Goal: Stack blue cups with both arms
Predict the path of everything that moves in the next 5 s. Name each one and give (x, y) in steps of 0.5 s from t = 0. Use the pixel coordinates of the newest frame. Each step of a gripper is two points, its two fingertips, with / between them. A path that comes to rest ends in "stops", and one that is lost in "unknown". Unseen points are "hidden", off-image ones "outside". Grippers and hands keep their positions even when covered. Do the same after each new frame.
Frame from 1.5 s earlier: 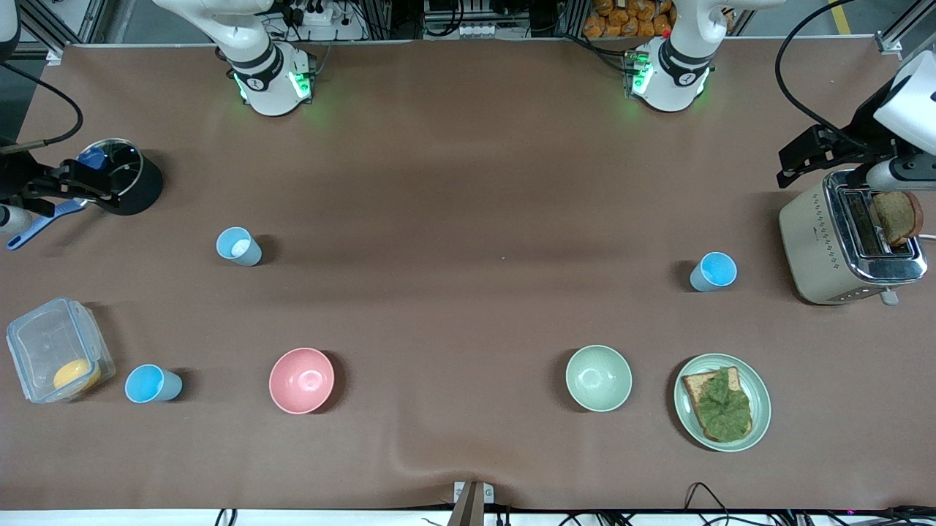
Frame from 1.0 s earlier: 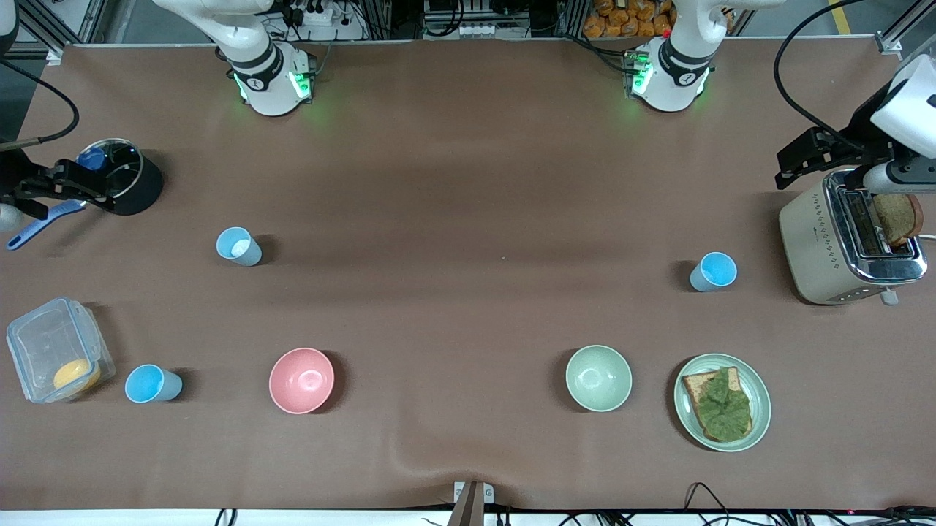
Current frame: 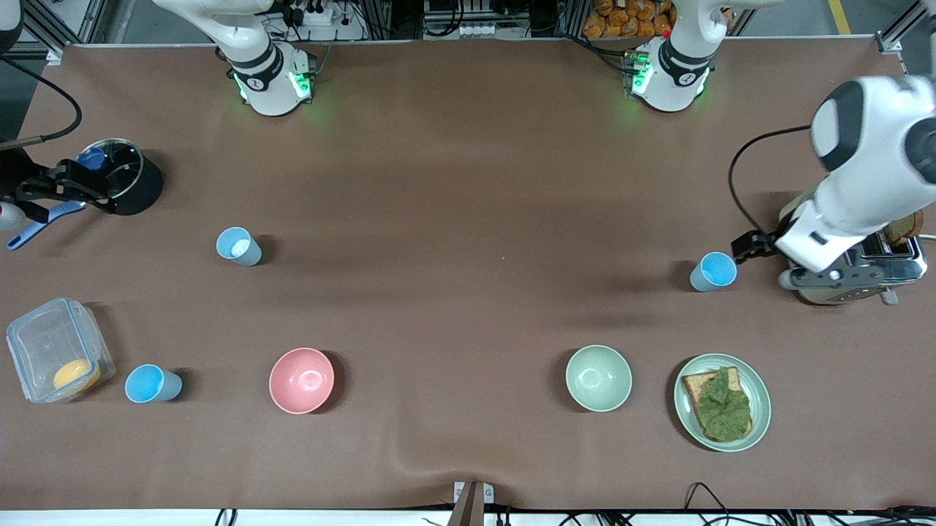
robot's left gripper: (738, 261)/(788, 260) (721, 273)/(765, 271) (720, 271)/(762, 268) (720, 271)/(760, 267) (718, 272)/(758, 267) (715, 271)/(753, 267) (724, 272)/(737, 270) (729, 272)/(730, 272) stops

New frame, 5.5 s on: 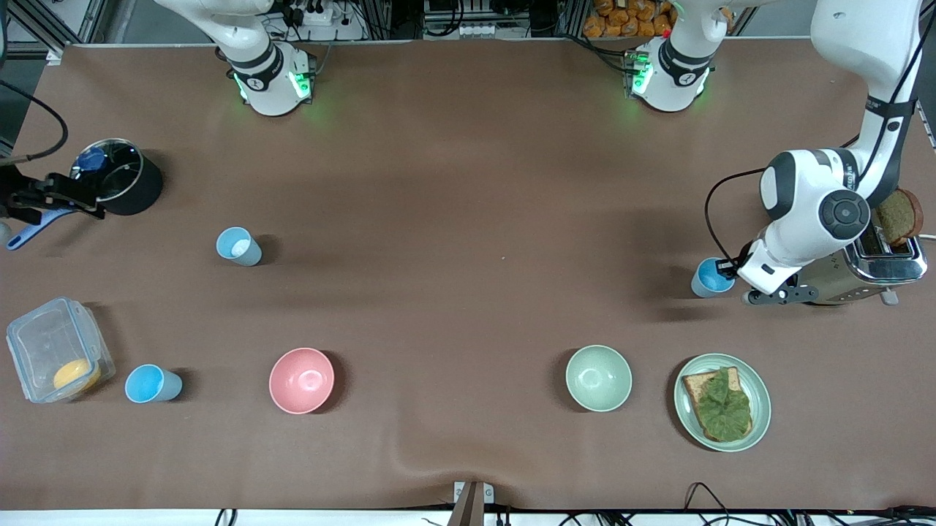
light blue cup: (238, 245) (238, 245) (238, 245) (239, 245) (240, 245) (240, 245) (240, 245) (253, 249) (326, 244) (399, 240) (462, 238)
blue cup: (714, 278) (714, 278) (714, 278) (714, 278) (712, 278) (712, 282) (711, 286) (712, 287) (713, 290) (704, 288) (687, 284)
robot's left gripper: (729, 277)/(730, 277) (728, 277)/(730, 277) (728, 278)/(730, 278) (728, 278)/(729, 278) (727, 278)/(728, 278) (723, 279)/(724, 279) (726, 286)/(727, 285) (728, 288)/(729, 288) (731, 290)/(732, 290) (730, 290)/(731, 290) (703, 284)/(704, 284)
robot's right gripper: (44, 219)/(102, 214) (112, 254)/(159, 249) (161, 270)/(203, 265) (180, 263)/(220, 256) (182, 257)/(220, 249) (193, 252)/(230, 245) (210, 252)/(227, 248) (231, 254)/(232, 254) (300, 254)/(302, 254) (410, 236)/(411, 236) (447, 238)/(449, 238)

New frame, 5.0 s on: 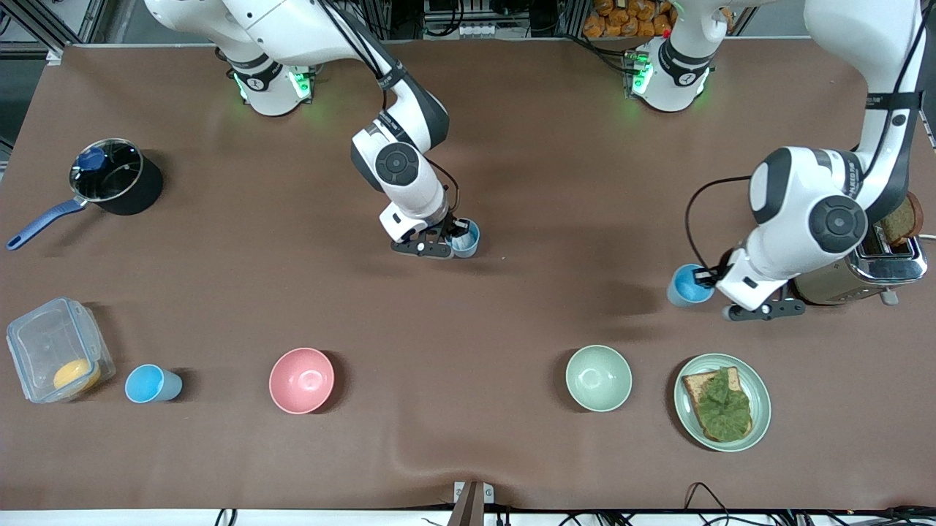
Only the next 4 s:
blue cup: (690, 285) (593, 260) (534, 246) (484, 236) (461, 232) stops
robot's left gripper: (705, 285)/(706, 284) (609, 258)/(610, 257) (516, 220)/(517, 220) (474, 220)/(475, 220) (470, 221)/(471, 220) (462, 241)/(485, 228) (562, 260)/(607, 242) (701, 264)/(755, 257) (766, 225)/(826, 220)
robot's right gripper: (447, 237)/(449, 238) (421, 238)/(451, 244) (318, 246)/(360, 258) (162, 224)/(209, 223) (127, 227)/(176, 221) (115, 227)/(166, 221) (94, 220)/(148, 214) (82, 209)/(138, 202) (55, 201)/(116, 195)

